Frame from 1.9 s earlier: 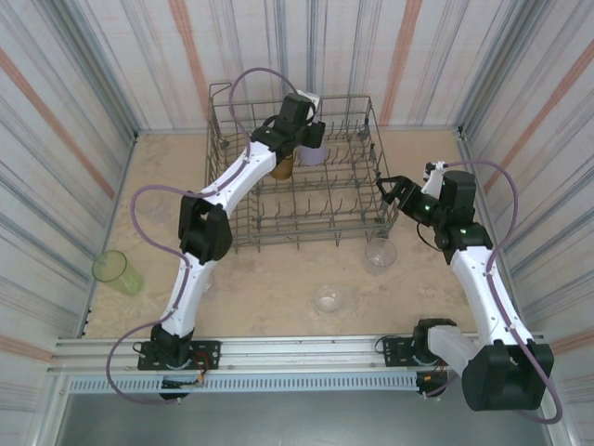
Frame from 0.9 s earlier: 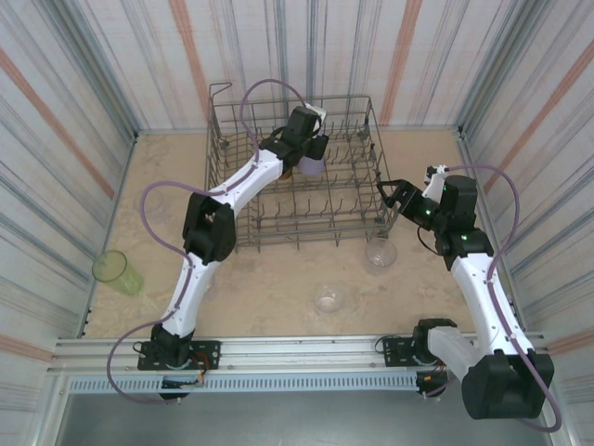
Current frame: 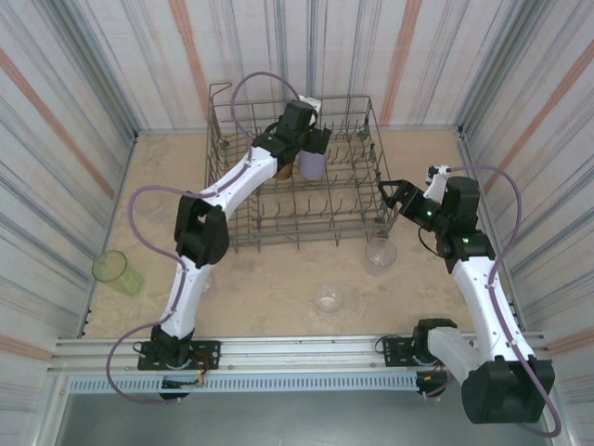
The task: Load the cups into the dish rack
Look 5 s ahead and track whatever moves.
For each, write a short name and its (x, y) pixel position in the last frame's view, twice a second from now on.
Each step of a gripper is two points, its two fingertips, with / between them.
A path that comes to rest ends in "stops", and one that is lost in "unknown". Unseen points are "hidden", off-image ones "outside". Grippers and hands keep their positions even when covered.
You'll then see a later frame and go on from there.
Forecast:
pale green frosted cup: hidden hidden hidden (482, 289) (482, 289) (482, 289) (482, 289) (482, 289) (481, 282) (480, 276) (470, 250)
robot's left gripper: (295, 125)/(324, 134) (288, 113)/(321, 121) (280, 130)/(315, 138) (261, 161)/(295, 166) (258, 170)/(292, 172) (264, 176)/(296, 179) (264, 184)/(296, 187) (253, 193)/(285, 195) (252, 198)/(284, 199) (252, 198)/(283, 199) (245, 199)/(277, 199)
robot's right gripper: (380, 185)/(400, 197) (379, 188)/(399, 201) (392, 190)/(415, 206) (411, 198)/(439, 218) (427, 205)/(459, 226) (452, 222)/(487, 243) (463, 236)/(496, 259) (470, 247)/(493, 266) (471, 262)/(485, 276) (473, 268)/(474, 269) (457, 229)/(458, 229)

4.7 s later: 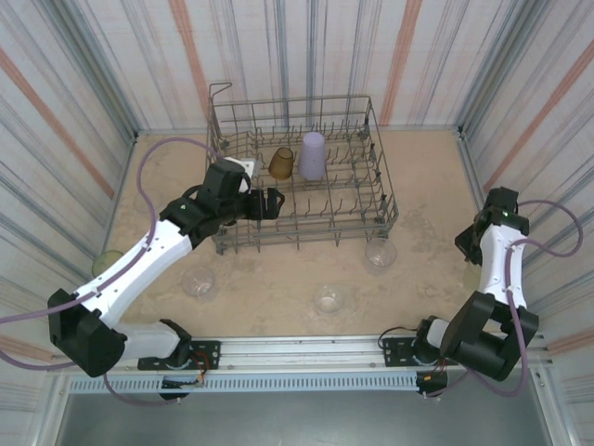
pale green frosted cup: (480, 273) (463, 235) (454, 217) (448, 198) (436, 177) (401, 149) (366, 142) (350, 143) (338, 145) (326, 147) (321, 148)
robot's left gripper: (250, 198)/(282, 199) (244, 199)/(277, 199) (239, 191)/(273, 191) (233, 184)/(267, 183) (238, 179)/(272, 177) (245, 169)/(278, 165) (243, 169)/(272, 158) (261, 160)/(284, 144) (281, 158)/(297, 138) (291, 156)/(303, 134) (302, 157)/(312, 135)
robot's right gripper: (471, 255)/(472, 256) (450, 221)/(451, 221) (440, 207)/(441, 208) (436, 201)/(436, 201) (432, 166)/(433, 166) (402, 138)/(402, 138) (367, 129)/(368, 129) (350, 137)/(351, 138) (345, 146)/(345, 146) (336, 142)/(336, 143) (324, 148)/(324, 148)

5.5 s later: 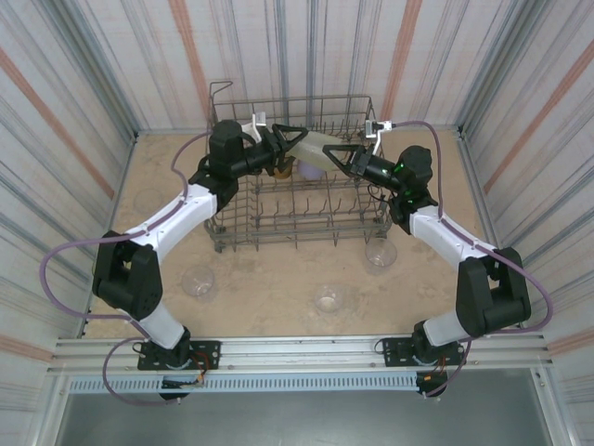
pale green frosted cup: (316, 150) (316, 159) (318, 151) (328, 132) (340, 126) (346, 129) (346, 133) (345, 137) (345, 140) (345, 143) (345, 146)
robot's left gripper: (302, 150)/(307, 134) (304, 155)/(310, 141) (303, 147)/(311, 133) (305, 119)/(315, 107) (321, 118)/(335, 108) (332, 115)/(349, 107) (335, 129)/(355, 126) (334, 127)/(355, 128) (333, 122)/(354, 125) (331, 128)/(352, 131) (330, 130)/(350, 132)
robot's right gripper: (324, 149)/(324, 149) (323, 152)/(325, 156) (328, 157)/(334, 162) (347, 159)/(359, 167) (365, 168)/(379, 175) (387, 178)/(405, 188) (412, 183)/(433, 199) (413, 191)/(435, 207) stops

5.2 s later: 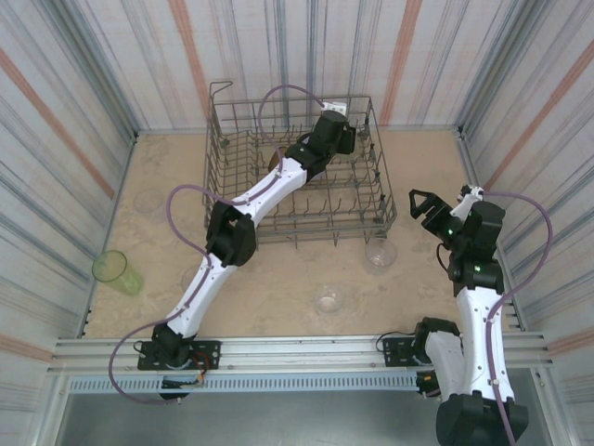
robot's left gripper: (331, 129)/(351, 131) (333, 128)/(353, 131) (335, 127)/(359, 130) (334, 126)/(363, 130) (326, 115)/(358, 118) (300, 109)/(335, 113) (244, 134)/(282, 134) (159, 184)/(197, 167) (129, 221)/(161, 196) (127, 242)/(157, 217) (115, 258)/(142, 231)
robot's right gripper: (412, 192)/(433, 208) (412, 192)/(433, 208) (412, 192)/(433, 207) (412, 192)/(433, 208) (412, 192)/(434, 209) (409, 196)/(429, 214) (389, 199)/(410, 215) (369, 197)/(394, 210) (367, 199)/(393, 211) (359, 202)/(385, 214) (356, 201)/(382, 212)

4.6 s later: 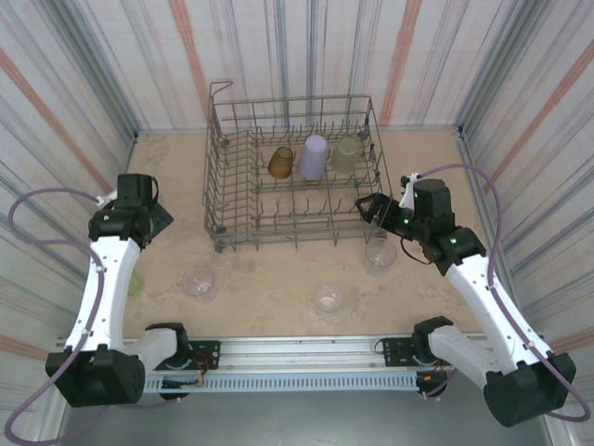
tall green transparent cup: (117, 273) (117, 273) (117, 273) (121, 268) (129, 259) (139, 245) (146, 230) (148, 216) (153, 199) (161, 182) (169, 164)
robot's left gripper: (125, 244)/(155, 219) (116, 259)/(144, 232) (121, 267)/(144, 243) (135, 254)/(137, 252) (139, 247)/(140, 246) (153, 236)/(154, 235) (152, 220)/(153, 219) (151, 204)/(152, 203) (151, 188)/(152, 187) (157, 173)/(158, 172) (159, 160)/(160, 159)
robot's right gripper: (358, 203)/(383, 214) (355, 201)/(381, 212) (356, 201)/(382, 211) (355, 200)/(381, 211) (355, 200)/(382, 211) (352, 201)/(378, 213) (345, 201)/(371, 211) (340, 201)/(367, 210) (328, 202)/(355, 210) (326, 203)/(352, 210) (322, 198)/(347, 205)

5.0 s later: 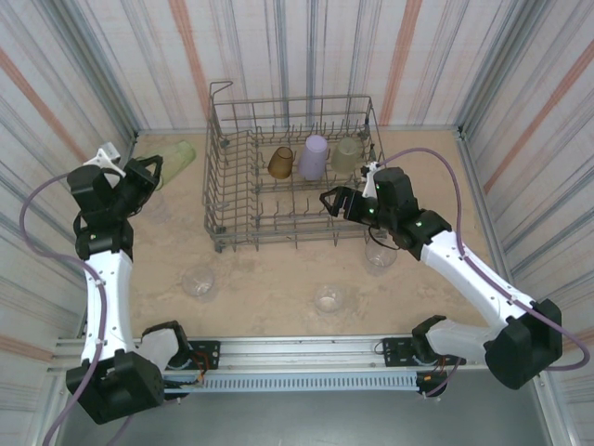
tall green transparent cup: (169, 164) (177, 154) (214, 153) (250, 157) (271, 157) (283, 159) (288, 162) (290, 163) (289, 163) (287, 167) (284, 170)
robot's left gripper: (159, 160)/(160, 159) (165, 151)/(165, 150) (198, 151)/(198, 150) (238, 155)/(239, 155) (257, 156)/(257, 156) (269, 159)/(269, 158) (274, 160)/(274, 160) (275, 161)/(275, 160) (274, 164)/(275, 163) (263, 171)/(270, 168) (225, 168)/(242, 163)
robot's right gripper: (322, 198)/(347, 205) (311, 194)/(335, 202) (306, 188)/(327, 197) (305, 181)/(321, 191) (306, 167)/(316, 180) (307, 157)/(312, 174) (309, 143)/(312, 162) (308, 143)/(309, 160) (307, 146)/(309, 160) (309, 149)/(312, 162) (305, 146)/(313, 157)

